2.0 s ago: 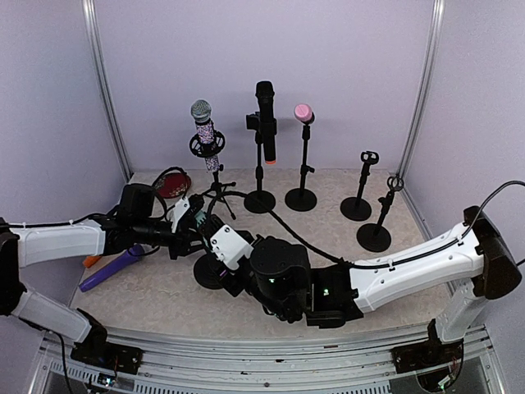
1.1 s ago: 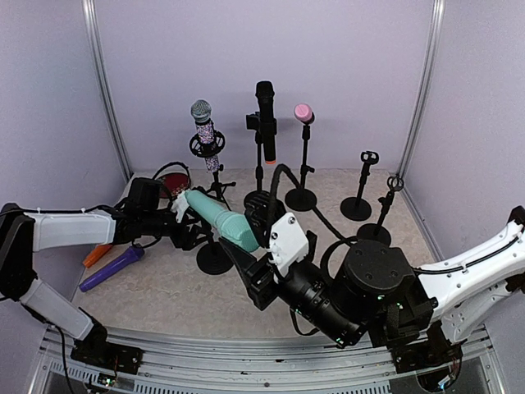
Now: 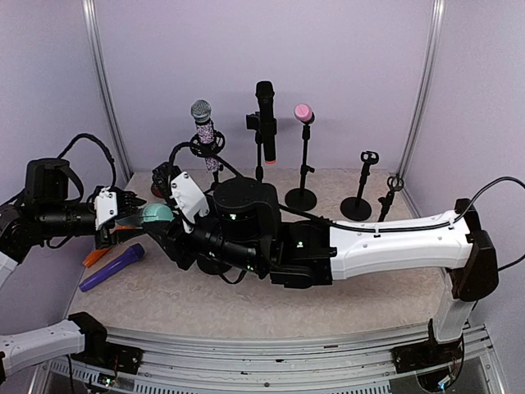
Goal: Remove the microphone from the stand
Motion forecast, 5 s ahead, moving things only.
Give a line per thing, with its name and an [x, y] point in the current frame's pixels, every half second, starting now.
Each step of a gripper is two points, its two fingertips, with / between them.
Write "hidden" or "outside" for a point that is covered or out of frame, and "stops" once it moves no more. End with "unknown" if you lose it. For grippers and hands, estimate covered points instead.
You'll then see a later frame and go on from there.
teal microphone: [148, 215] [145, 213] [127, 253] [120, 271] [117, 276] stops
short black microphone stand: [211, 238] [211, 238] [211, 238] [211, 238] [212, 238] [252, 229] [323, 214] [345, 206] [359, 202] stops
short black microphone stand: [361, 189] [361, 189] [361, 189] [361, 189] [361, 189] [361, 189] [361, 189] [362, 187] [368, 182] stops
short black microphone stand: [381, 217] [381, 217] [381, 217] [381, 217] [381, 217] [381, 217] [381, 217] [384, 217] [390, 220] stops
robot's left gripper: [146, 204]/[149, 230] [146, 214]/[149, 229] [124, 254]/[128, 266] [112, 277]/[117, 290] [111, 251]/[120, 274] [111, 217]/[125, 243] [117, 218]/[132, 244] [117, 217]/[133, 243] [117, 216]/[132, 243] [119, 211]/[136, 236] [119, 205]/[135, 229]
robot's right gripper: [146, 224]/[162, 211] [156, 234]/[188, 206] [193, 202]/[228, 183] [184, 219]/[214, 200] [195, 215]/[206, 208] [237, 204]/[246, 199] [323, 187]/[332, 184] [347, 180]/[356, 177] [359, 174]/[369, 172] [328, 135]/[362, 125] [298, 127]/[328, 108]

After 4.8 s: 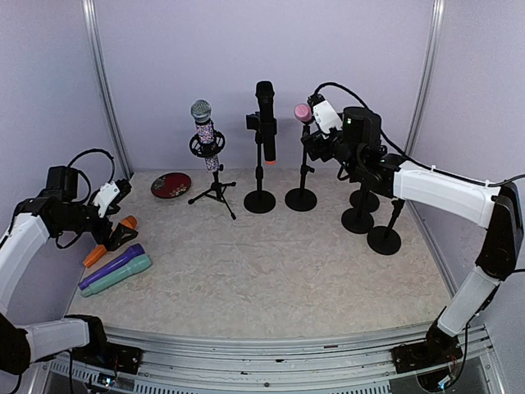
pink microphone: [304, 113] hidden hidden hidden hidden hidden [193, 169] [193, 172] [206, 181] [209, 174] [226, 152]
telescopic black microphone stand: [303, 168] [303, 168] [303, 168] [284, 192] [240, 217] [199, 234] [199, 233] [199, 235] [202, 234] [205, 233] [219, 228]
robot's left gripper: [120, 210]/[137, 234] [117, 206]/[134, 231] [116, 198]/[132, 225] [126, 195]/[141, 225] [152, 186]/[165, 207] [182, 180]/[192, 193] [186, 187]/[193, 196] [191, 190]/[194, 195] [200, 192]/[203, 197] [205, 183]/[208, 187] [218, 179]/[221, 183]
robot's right gripper: [307, 134]/[339, 117] [293, 114]/[318, 97] [291, 116]/[303, 106] [283, 125]/[297, 113] [239, 152]/[255, 136] [182, 175]/[197, 156] [174, 180]/[188, 160] [172, 180]/[186, 161] [192, 192]/[207, 172] [196, 190]/[219, 165] [226, 149]/[256, 128]

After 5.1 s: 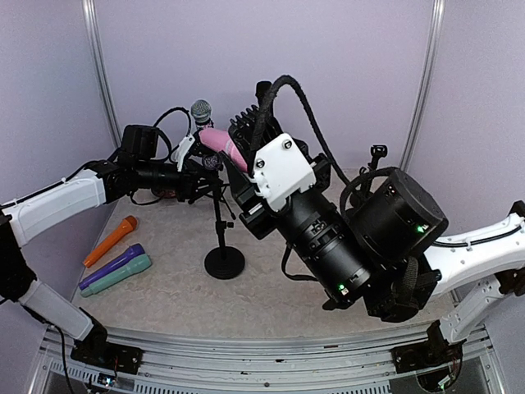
pink microphone: [228, 149] [209, 165] [189, 182] [168, 201] [155, 226] [147, 242] [140, 258] [133, 273] stops
robot's left gripper: [218, 179]/[221, 183] [181, 172]/[189, 201] [160, 191]/[161, 225] [164, 209]/[163, 222] [150, 242]/[152, 253] [136, 273]/[141, 285] [132, 263]/[141, 285] [141, 229]/[152, 262] [140, 234]/[149, 267] stops
robot's right gripper: [225, 151]/[254, 130] [216, 166]/[238, 150] [177, 193]/[192, 180] [157, 194]/[171, 182] [181, 170]/[212, 149] [224, 165]/[259, 148] [222, 185]/[256, 165] [243, 225]/[263, 214] [234, 235]/[244, 234] [233, 234]/[236, 235] [234, 233]/[236, 234]

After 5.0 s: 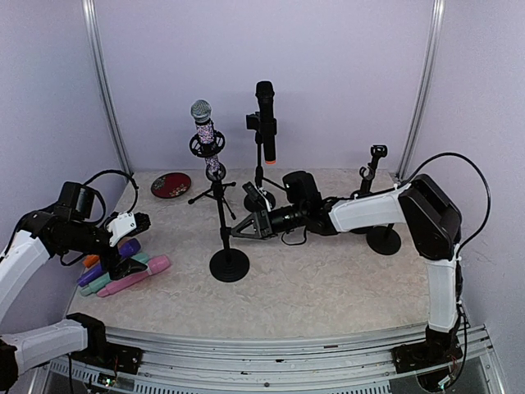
telescopic black microphone stand: [225, 229] [225, 227] [226, 226] [219, 230] [219, 230] [219, 230] [218, 230] [217, 230] [216, 233] [217, 239] [219, 244]
robot's right gripper: [234, 233]/[236, 233] [227, 238]/[231, 235] [234, 236]/[240, 231] [236, 240]/[251, 225] [241, 232]/[254, 225] [227, 238]/[236, 242] [223, 235]/[227, 237] [224, 236]/[226, 236] [220, 238]/[223, 236] [230, 238]/[232, 235] [226, 245]/[233, 231]

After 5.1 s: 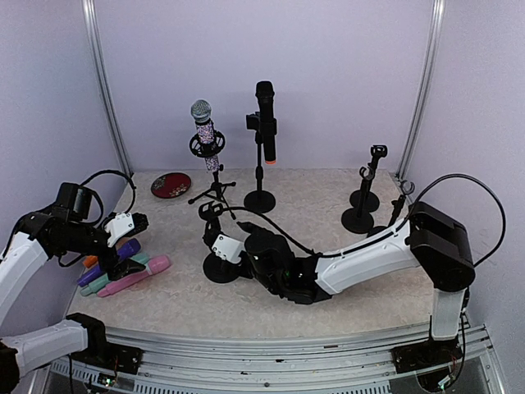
telescopic black microphone stand: [219, 245] [219, 245] [219, 245] [219, 245] [220, 245] [221, 245] [220, 245] [221, 245] [221, 243] [270, 214] [316, 186]
robot's right gripper: [224, 252]/[239, 225] [209, 225]/[235, 197] [221, 240]/[234, 238] [218, 238]/[226, 247] [219, 237]/[223, 242] [223, 236]/[226, 237] [221, 240]/[237, 231] [211, 231]/[230, 215] [216, 225]/[220, 222] [257, 201]/[262, 196] [314, 168]/[320, 166]

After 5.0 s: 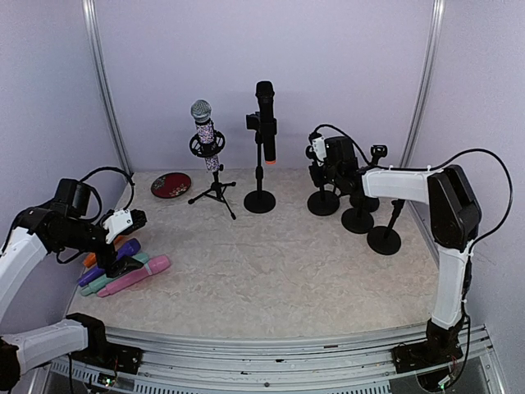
black microphone with orange end: [267, 121] [267, 121] [267, 121] [267, 121] [266, 121] [263, 123] [263, 142] [263, 154] [258, 163] [254, 172] [253, 173]
tall black microphone stand with clamp: [259, 167] [259, 167] [259, 167] [259, 167] [259, 167] [258, 167] [255, 190] [253, 205] [248, 214] [244, 224] [244, 225]
robot's left gripper: [132, 232]/[141, 265] [132, 232]/[141, 264] [131, 227]/[142, 259] [131, 225]/[144, 256] [130, 230]/[143, 261] [128, 238]/[141, 269] [128, 239]/[140, 272] [136, 234]/[145, 268] [143, 215]/[149, 249] [173, 203]/[174, 239] [210, 148]/[210, 178]
robot's right gripper: [317, 166]/[322, 164] [314, 167]/[341, 160] [323, 134]/[354, 132] [258, 115]/[285, 104] [256, 134]/[275, 124] [256, 132]/[266, 127] [254, 151]/[267, 145] [251, 176]/[264, 168] [244, 187]/[257, 177] [233, 163]/[256, 146] [234, 154]/[252, 139]

